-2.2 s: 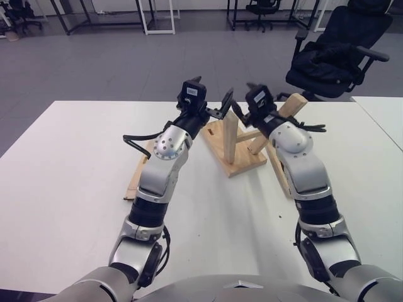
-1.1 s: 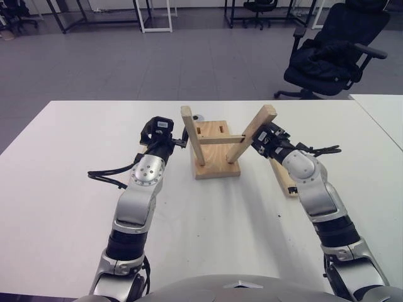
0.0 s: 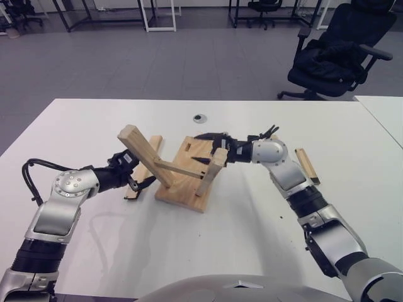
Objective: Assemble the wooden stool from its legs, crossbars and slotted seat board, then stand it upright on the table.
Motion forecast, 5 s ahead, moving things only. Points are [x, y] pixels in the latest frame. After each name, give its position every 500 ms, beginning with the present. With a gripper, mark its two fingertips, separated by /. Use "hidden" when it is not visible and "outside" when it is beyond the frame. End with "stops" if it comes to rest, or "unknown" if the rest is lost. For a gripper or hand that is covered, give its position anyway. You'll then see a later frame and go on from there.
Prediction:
slotted wooden seat board: [190, 172] [194, 179] [199, 186] [208, 181] [212, 180] [219, 178] [223, 176] stops
wooden leg: [146, 156] [148, 159] [150, 163] [181, 130] [192, 122] [227, 119] [240, 117] [244, 117] stops
wooden leg: [212, 171] [210, 183] [208, 195] [169, 166] [162, 157] [181, 132] [189, 124] [193, 122] stops
short wooden crossbar: [179, 169] [180, 176] [181, 184] [179, 152] [181, 144] [205, 130] [214, 125] [218, 124] stops
short wooden crossbar: [307, 166] [307, 166] [307, 166] [304, 164] [304, 165] [305, 165] [304, 165] [304, 166] [287, 142] [228, 47] [217, 65]
left gripper: [138, 154]/[156, 177] [144, 166]/[159, 191] [151, 179]/[161, 205] [160, 140]/[169, 158] [150, 150]/[162, 170] [175, 143]/[185, 165] [180, 134]/[193, 154] [171, 130]/[189, 146] [142, 78]/[167, 85] [213, 8]/[223, 6] [209, 35]/[219, 32]
right gripper: [191, 157]/[194, 137] [209, 158]/[214, 141] [228, 158]/[235, 145] [250, 173]/[253, 157] [247, 160]/[252, 145] [239, 162]/[244, 148] [269, 162]/[281, 154] [295, 163]/[311, 161] [282, 144]/[295, 141] [222, 59]/[237, 45] [215, 77]/[227, 63]

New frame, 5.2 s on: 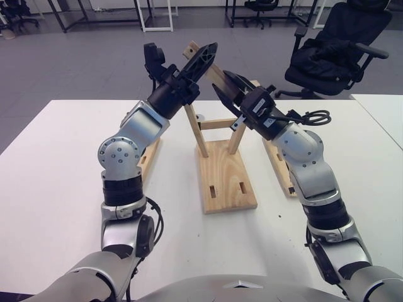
short wooden crossbar: [212, 72] [187, 96] [125, 142] [126, 146] [127, 148] [128, 147] [128, 147] [129, 148] [127, 148] [118, 89] [144, 10]
wooden leg: [142, 169] [142, 169] [142, 169] [142, 169] [140, 170] [139, 169] [137, 169] [135, 169] [134, 168] [130, 106] [170, 29]
left gripper: [208, 46]/[217, 43] [180, 77]/[188, 74] [115, 131]/[122, 128] [118, 134]/[125, 131] [122, 141]/[129, 139] [126, 149]/[135, 148] [130, 158]/[140, 157] [128, 161]/[145, 165] [121, 172]/[139, 177] [112, 122]/[133, 128] [139, 57]/[163, 68]
right gripper: [212, 84]/[224, 70] [221, 114]/[236, 97] [254, 163]/[271, 148] [253, 165]/[270, 150] [254, 164]/[272, 148] [256, 160]/[273, 144] [258, 157]/[274, 140] [261, 153]/[277, 135] [261, 153]/[278, 135] [265, 108]/[280, 100] [266, 42]/[274, 29]

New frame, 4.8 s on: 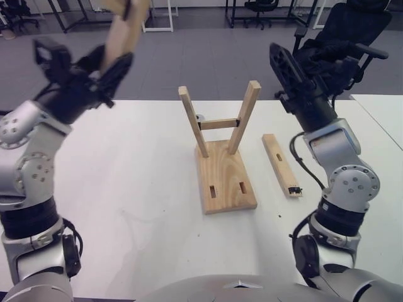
short wooden crossbar: [110, 1] [195, 22] [198, 61] [249, 147] [261, 153] [246, 157] [247, 159] [253, 156] [252, 153] [247, 159] [249, 159]
wooden leg: [129, 16] [232, 48] [228, 82] [271, 157] [290, 159] [279, 153] [281, 152] [287, 149] [287, 145] [281, 148] [283, 149]
left gripper: [105, 45]/[132, 53] [190, 74]/[210, 90] [190, 99]/[205, 117] [192, 140]/[207, 165] [170, 132]/[190, 151] [172, 133]/[192, 151] [174, 133]/[193, 152] stops
right gripper: [271, 43]/[283, 48] [258, 41]/[261, 0] [256, 55]/[252, 43] [293, 137]/[288, 130] [310, 138]/[304, 132] [284, 125]/[298, 128] [286, 124]/[305, 128] [293, 121]/[312, 126] [291, 116]/[311, 121] [283, 121]/[303, 126] [286, 122]/[306, 126]

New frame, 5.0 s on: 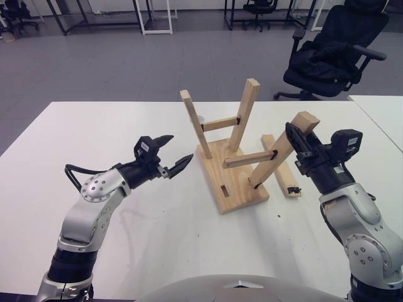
wooden leg: [244, 115] [244, 116] [240, 117] [237, 117] [236, 116] stops
short wooden crossbar: [249, 159] [246, 167] [244, 167] [242, 166] [242, 164] [246, 164] stops
wooden leg: [283, 149] [279, 154] [276, 154] [273, 153] [273, 150] [278, 149] stops
wooden leg: [281, 165] [281, 165] [280, 166] [279, 166] [279, 166] [281, 166] [281, 165] [279, 164] [278, 164] [303, 111] [256, 42]
left gripper: [174, 135]/[193, 154] [174, 136]/[193, 154] [175, 137]/[195, 155] [175, 138]/[195, 156] [176, 140]/[195, 159] [176, 141]/[196, 159] [176, 139]/[195, 156] [175, 131]/[195, 149] [178, 117]/[200, 137] [195, 64]/[220, 78] [201, 0]/[217, 0]
right gripper: [286, 122]/[306, 126] [278, 130]/[297, 133] [274, 130]/[294, 132] [271, 129]/[291, 131] [270, 126]/[290, 128] [298, 81]/[328, 79] [297, 109]/[326, 109] [283, 155]/[305, 154] [276, 174]/[294, 170] [301, 135]/[317, 125] [262, 78]/[287, 62]

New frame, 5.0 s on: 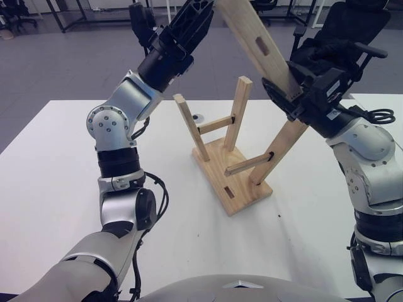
slotted wooden seat board: [231, 174] [231, 174] [231, 174] [231, 174] [224, 175] [202, 173] [201, 172] [199, 173] [195, 170] [194, 165] [203, 162]
wooden leg: [238, 114] [238, 114] [238, 114] [238, 114] [236, 116] [231, 119] [228, 119] [226, 119] [220, 116] [218, 113] [230, 110]
wooden leg: [191, 128] [191, 128] [191, 128] [191, 128] [188, 125] [181, 117] [179, 117] [177, 117] [172, 116] [170, 114] [183, 109]
short wooden crossbar: [215, 125] [215, 125] [215, 125] [215, 125] [213, 125] [205, 123] [203, 123] [201, 123] [195, 121] [193, 118] [206, 114]
short wooden crossbar: [248, 164] [248, 164] [248, 164] [247, 164] [234, 165] [193, 167] [192, 166] [190, 165] [187, 161] [188, 155] [202, 150]
wooden leg: [280, 149] [280, 149] [280, 149] [279, 150] [268, 154] [230, 166] [228, 165] [227, 165] [222, 160] [221, 153] [232, 150]
wooden leg: [256, 42] [232, 56] [220, 54] [180, 61] [166, 134] [146, 158] [148, 158] [156, 158] [155, 155] [157, 151] [170, 145]
left gripper: [201, 0]/[217, 0] [204, 2]/[217, 1] [196, 8]/[207, 6] [153, 20]/[163, 19] [155, 105]/[164, 103] [128, 132]/[137, 130] [132, 134]/[142, 131] [142, 134]/[155, 131] [141, 133]/[155, 129] [143, 129]/[156, 125] [160, 143]/[181, 140]
right gripper: [262, 78]/[287, 62] [244, 92]/[266, 73] [247, 88]/[270, 66] [264, 95]/[295, 65] [256, 184]/[270, 164] [224, 193]/[236, 173] [221, 191]/[234, 170] [221, 166]/[239, 146] [217, 85]/[245, 71] [174, 121]/[174, 148] [190, 115]/[190, 141]

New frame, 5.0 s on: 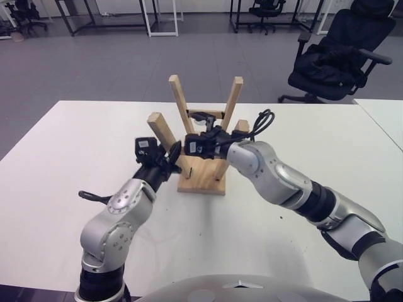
slotted wooden seat board: [203, 162] [211, 157] [211, 155] [208, 160] [194, 179] [194, 178] [195, 175] [193, 174] [208, 189] [209, 187] [211, 184]
wooden leg: [230, 110] [227, 104] [229, 100] [221, 102] [190, 116] [191, 115] [193, 113] [211, 116] [255, 140] [256, 149] [258, 158]
wooden leg: [183, 109] [183, 108] [181, 104] [173, 109] [142, 133] [142, 132] [146, 130] [161, 120] [203, 124] [216, 125] [228, 127]
short wooden crossbar: [206, 114] [204, 109] [205, 106] [197, 110] [168, 129] [169, 128] [171, 125] [186, 123] [227, 137] [233, 141] [238, 145]
short wooden crossbar: [202, 150] [212, 147] [212, 146] [210, 151] [201, 171] [201, 170] [200, 165] [191, 168] [190, 182] [187, 172] [183, 161]
wooden leg: [232, 150] [243, 140] [244, 139] [242, 141] [231, 152] [231, 152] [230, 149] [225, 160] [222, 194] [206, 187] [190, 180]
wooden leg: [170, 145] [182, 143] [182, 142] [180, 149] [171, 179] [170, 178] [169, 172] [156, 165] [162, 164] [167, 153] [172, 142]
left gripper: [160, 143]/[181, 140] [167, 56]/[191, 60] [146, 9]/[173, 10] [183, 70]/[203, 74] [170, 60]/[192, 69] [139, 54]/[160, 64] [106, 86]/[128, 93] [148, 160]/[166, 181] [135, 146]/[148, 158] [142, 159]/[155, 172] [150, 171]/[163, 186]
right gripper: [190, 115]/[190, 141] [247, 57]/[275, 46] [264, 10]/[290, 8] [238, 83]/[257, 81] [242, 87]/[261, 86] [249, 60]/[268, 55] [220, 139]/[236, 125] [220, 185]/[230, 163] [264, 196]/[271, 172] [262, 193]/[270, 172] [259, 191]/[269, 172]

